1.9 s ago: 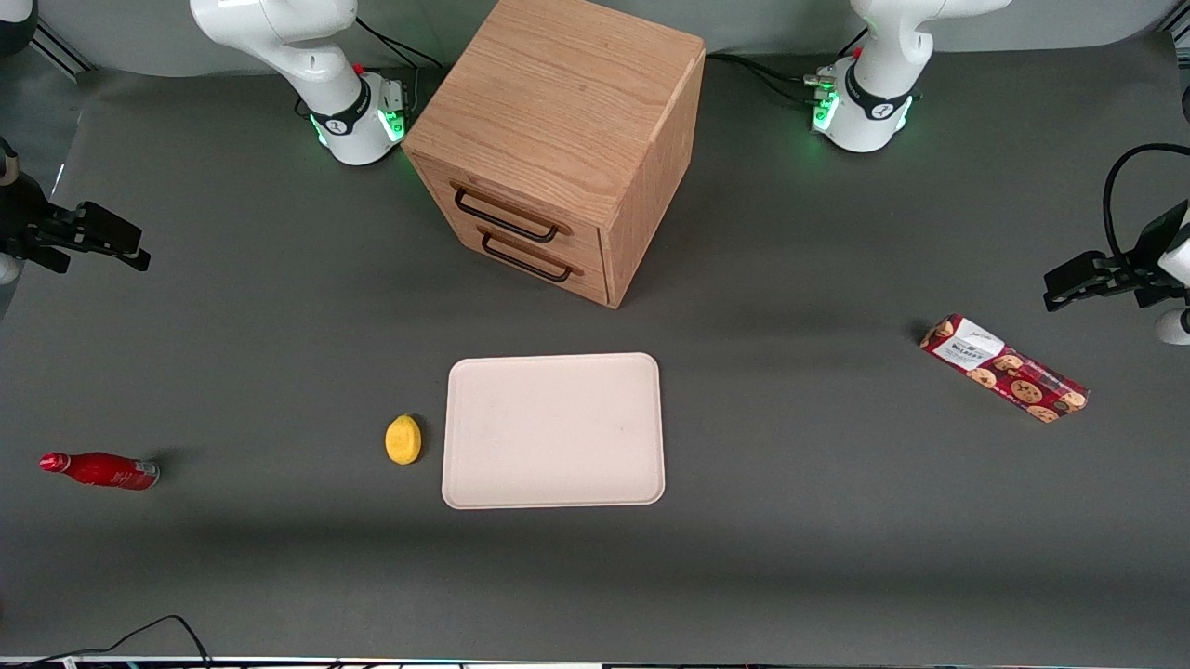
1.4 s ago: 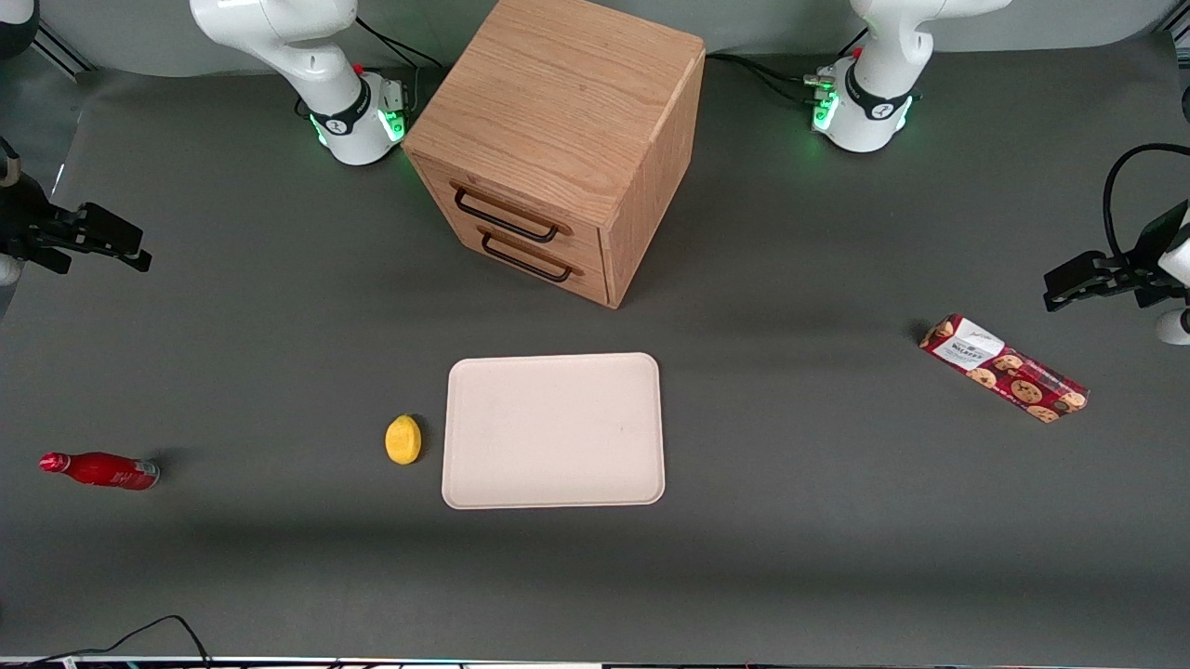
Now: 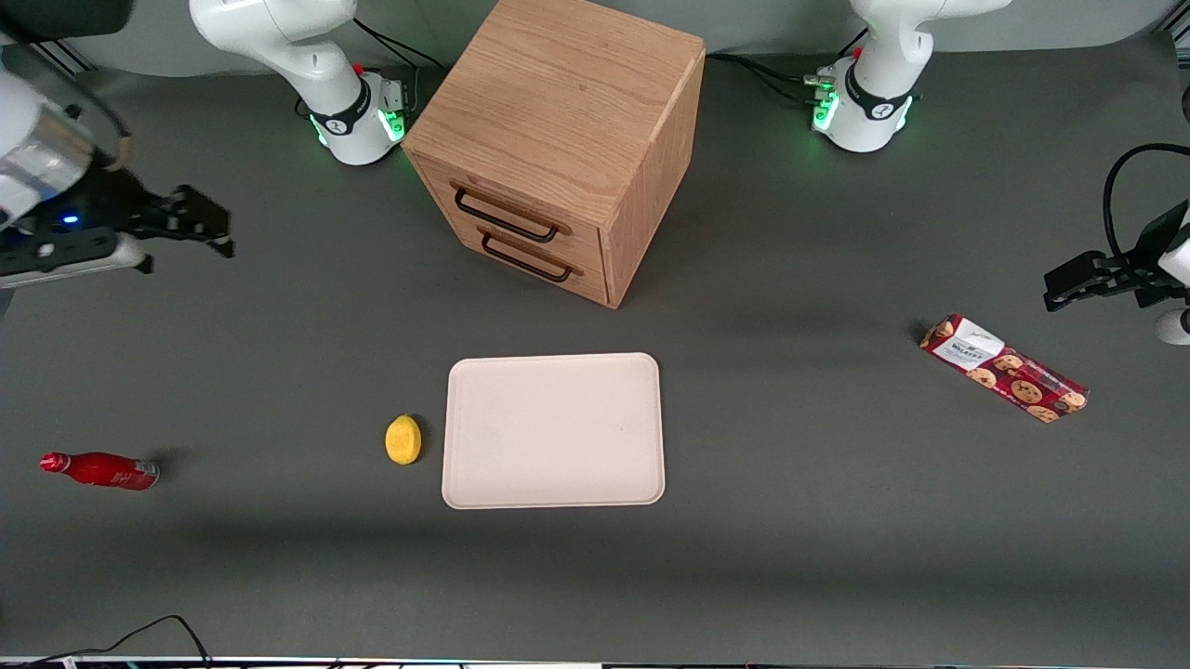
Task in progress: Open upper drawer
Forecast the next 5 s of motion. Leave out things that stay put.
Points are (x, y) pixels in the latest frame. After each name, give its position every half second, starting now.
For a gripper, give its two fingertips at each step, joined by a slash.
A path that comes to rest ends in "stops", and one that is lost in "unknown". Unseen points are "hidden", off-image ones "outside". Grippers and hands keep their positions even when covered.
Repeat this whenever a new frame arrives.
gripper: (156, 267)/(231, 252) (278, 246)/(348, 216) (355, 225)/(417, 187) (412, 216)/(468, 175) (451, 233)/(494, 185) (459, 257)/(497, 210) (471, 259)/(503, 212) (475, 266)/(504, 220) (480, 265)/(509, 219) (484, 269)/(512, 223) (491, 274)/(518, 226)

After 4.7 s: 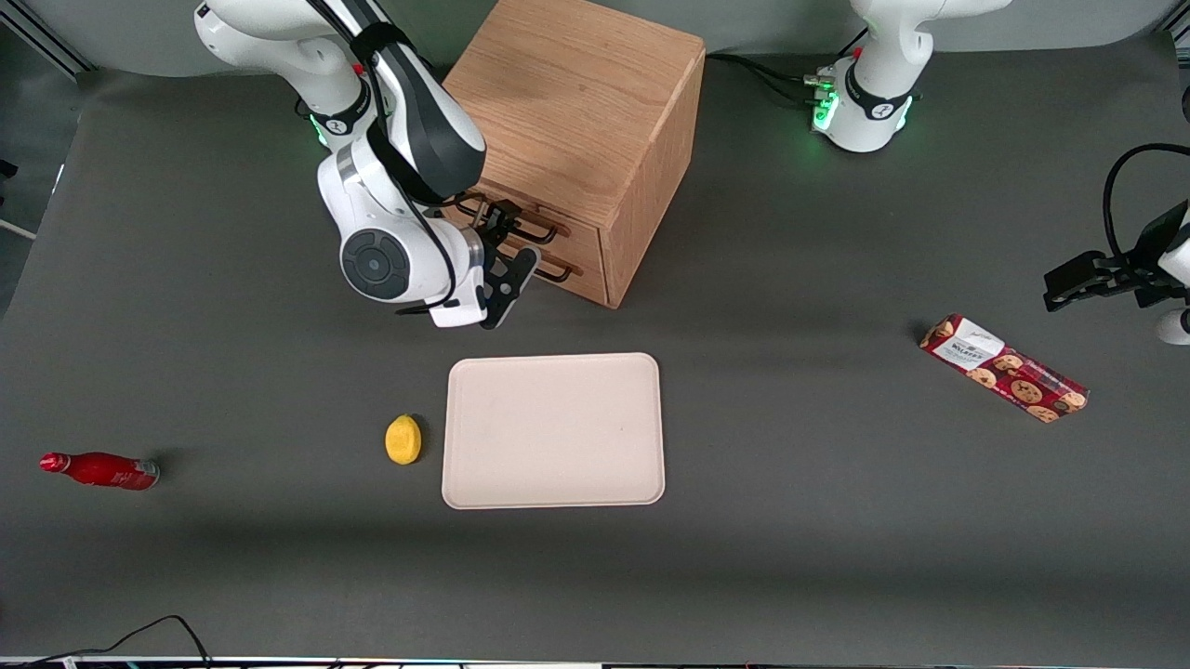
wooden upper drawer with black handle: (550, 126) (550, 126) (545, 139) (539, 150) (531, 166) (522, 182) (515, 198) (507, 215) (499, 230) (492, 244) (485, 258)
gripper: (486, 271)/(514, 224) (490, 275)/(516, 227) (479, 288)/(506, 240) (475, 298)/(501, 249) (461, 314)/(488, 264) (457, 330)/(483, 280) (445, 349)/(470, 297) (433, 365)/(458, 313) (417, 381)/(442, 328) (411, 391)/(435, 338) (402, 406)/(427, 352)

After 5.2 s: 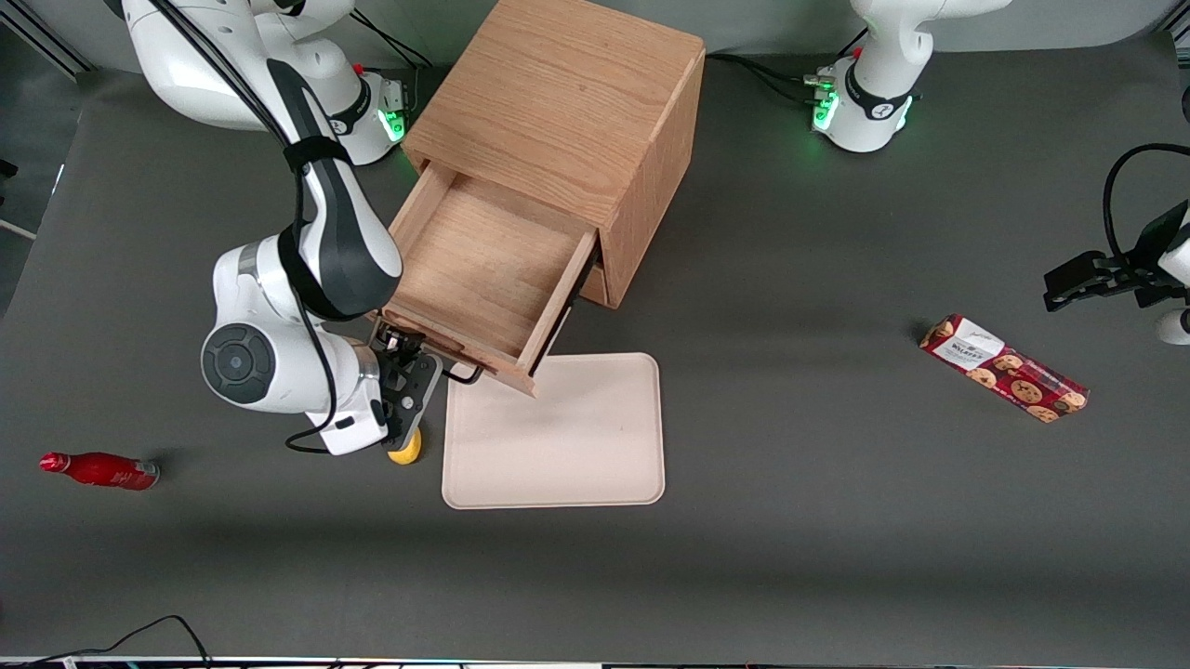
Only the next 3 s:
wooden upper drawer with black handle: (482, 264) (476, 276) (472, 285) stops
gripper: (398, 412)/(422, 357) (387, 425)/(411, 370) (382, 432)/(406, 377) (381, 436)/(404, 381) (372, 429)/(397, 372) (331, 382)/(372, 328) (240, 298)/(311, 276)

